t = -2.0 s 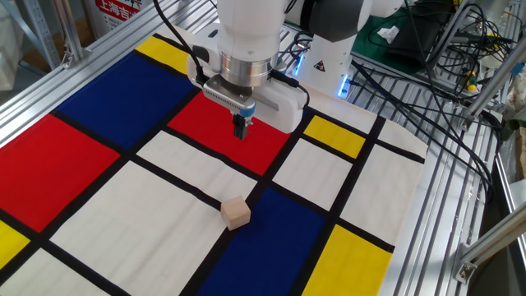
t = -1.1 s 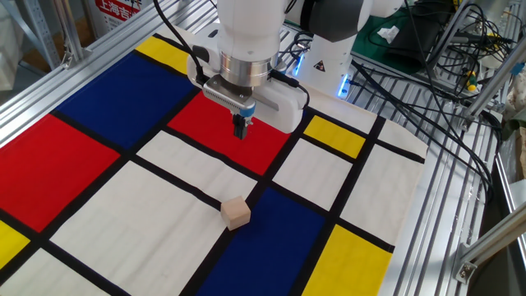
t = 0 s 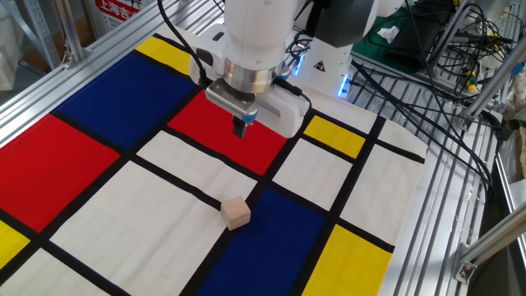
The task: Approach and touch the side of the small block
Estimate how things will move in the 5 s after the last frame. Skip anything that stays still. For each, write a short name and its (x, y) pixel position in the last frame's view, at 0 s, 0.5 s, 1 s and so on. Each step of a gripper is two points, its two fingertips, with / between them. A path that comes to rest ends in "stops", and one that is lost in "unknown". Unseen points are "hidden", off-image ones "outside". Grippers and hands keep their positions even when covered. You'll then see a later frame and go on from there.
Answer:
gripper: (239, 134)/(239, 134) (239, 135)/(239, 135) (237, 141)/(237, 141) (227, 151)/(227, 151) (221, 155)/(221, 155) (222, 160)/(222, 160) (216, 165)/(216, 165) (215, 171)/(215, 171) (216, 175)/(216, 175) (219, 175)/(219, 175) (226, 179)/(226, 179)

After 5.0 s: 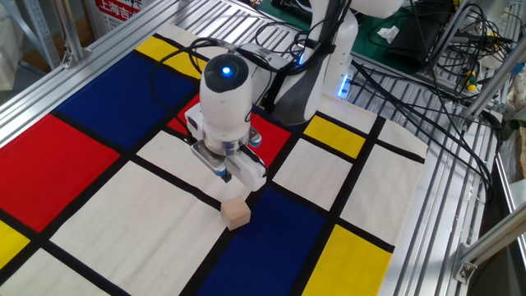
gripper: (226, 178)/(226, 178) (226, 179)/(226, 179) (226, 180)/(226, 180) (226, 180)/(226, 180) (225, 182)/(225, 182) (222, 193)/(222, 193) (224, 198)/(224, 198) (226, 197)/(226, 197) (230, 201)/(230, 201) stops

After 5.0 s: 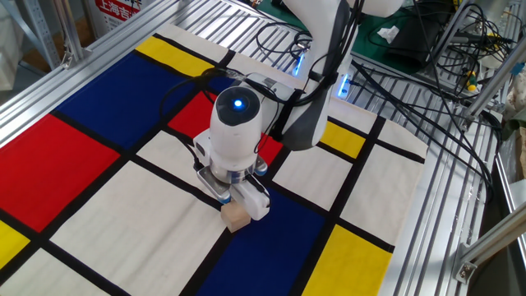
gripper: (229, 203)/(229, 203) (229, 203)/(229, 203) (229, 203)/(229, 203) (229, 204)/(229, 204) (229, 204)/(229, 204) (231, 204)/(231, 204) (231, 204)/(231, 204) (230, 203)/(230, 203) (225, 195)/(225, 195) (214, 181)/(214, 181) (213, 164)/(213, 164)

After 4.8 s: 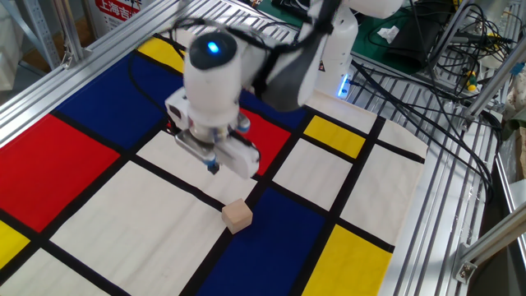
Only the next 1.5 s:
gripper: (214, 172)/(214, 172) (213, 159)/(213, 159) (215, 148)/(215, 148) (217, 141)/(217, 141)

